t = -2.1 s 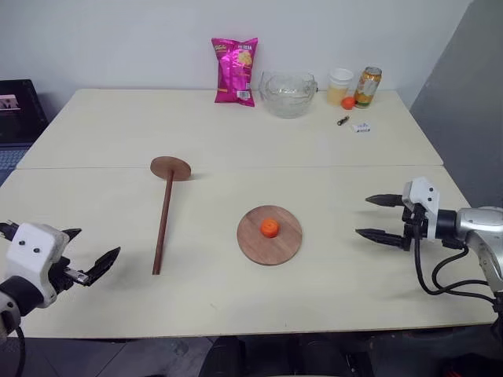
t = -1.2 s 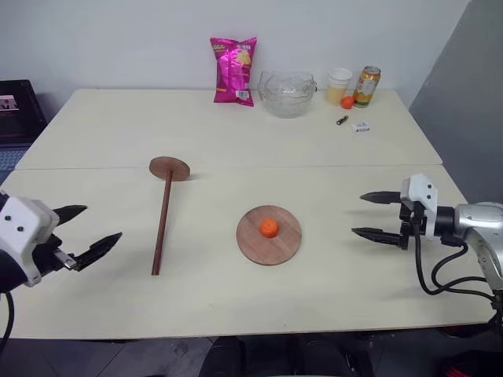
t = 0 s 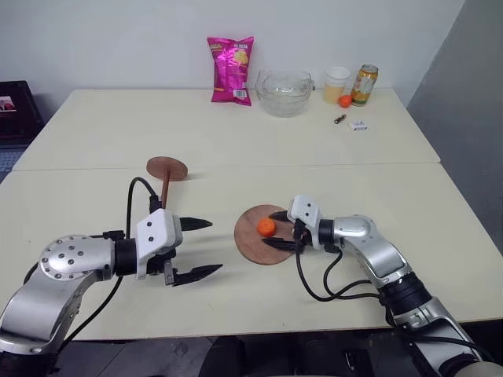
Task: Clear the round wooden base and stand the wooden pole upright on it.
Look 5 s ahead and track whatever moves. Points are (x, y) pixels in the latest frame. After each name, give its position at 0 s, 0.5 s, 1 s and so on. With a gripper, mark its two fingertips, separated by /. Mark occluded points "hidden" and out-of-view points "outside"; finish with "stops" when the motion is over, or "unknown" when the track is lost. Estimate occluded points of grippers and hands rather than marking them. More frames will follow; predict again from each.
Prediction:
small orange: (266, 227) (317, 206) (362, 192) (380, 194) (384, 196) (387, 197) stops
wooden pole with disc top: (163, 203) (162, 204) (160, 204) (159, 205) (160, 204) (163, 202) (163, 201) (163, 202) (163, 202) (163, 202) (181, 177)
left gripper: (213, 224)/(223, 265) (237, 206)/(248, 246) (251, 187)/(265, 225) (246, 177)/(265, 210) (159, 178)/(190, 199) (129, 197)/(146, 205) (150, 208)/(154, 211) (169, 211)/(173, 216) (172, 213)/(177, 219) (165, 214)/(169, 219) (181, 194)/(187, 200)
right gripper: (268, 216)/(262, 240) (321, 200)/(312, 213) (368, 188)/(356, 195) (385, 190)/(374, 195) (343, 187)/(335, 210) (293, 205)/(291, 247) (278, 222)/(280, 267) (272, 228)/(274, 274) (272, 229)/(274, 276) (275, 228)/(277, 274) (292, 217)/(294, 262)

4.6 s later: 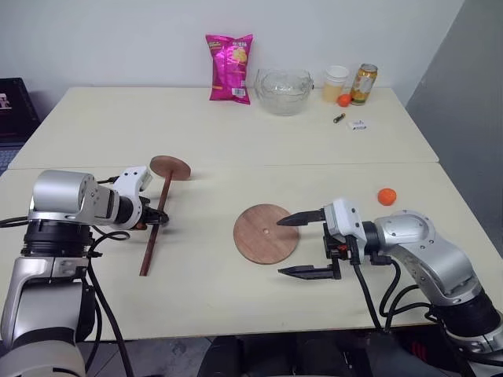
wooden pole with disc top: (163, 202) (185, 171) (220, 134) (252, 109) (265, 127) (279, 152) (277, 153) (274, 156) (273, 159) stops
left gripper: (165, 214)/(169, 219) (185, 190)/(192, 195) (219, 162)/(226, 166) (257, 144)/(263, 148) (275, 162)/(280, 167) (286, 183)/(290, 190) (284, 183)/(288, 188) (282, 185)/(285, 191) (281, 186)/(284, 192) stops
right gripper: (276, 224)/(277, 270) (296, 215)/(298, 260) (314, 212)/(313, 254) (320, 211)/(313, 252) (315, 208)/(304, 248) (318, 215)/(306, 253) (323, 223)/(314, 261) (323, 224)/(314, 263) stops

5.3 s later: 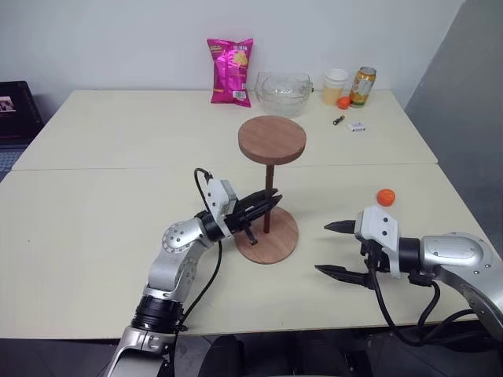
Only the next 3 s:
left gripper: (278, 189)/(283, 196) (279, 192)/(283, 198) (278, 192)/(282, 198) (277, 192)/(281, 198) (257, 193)/(264, 205) (237, 194)/(248, 213) (211, 192)/(225, 212)
right gripper: (323, 227)/(314, 266) (322, 227)/(313, 266) (321, 227)/(312, 266) (321, 227)/(311, 266) (323, 224)/(314, 263) (326, 222)/(316, 259) (329, 217)/(320, 254)

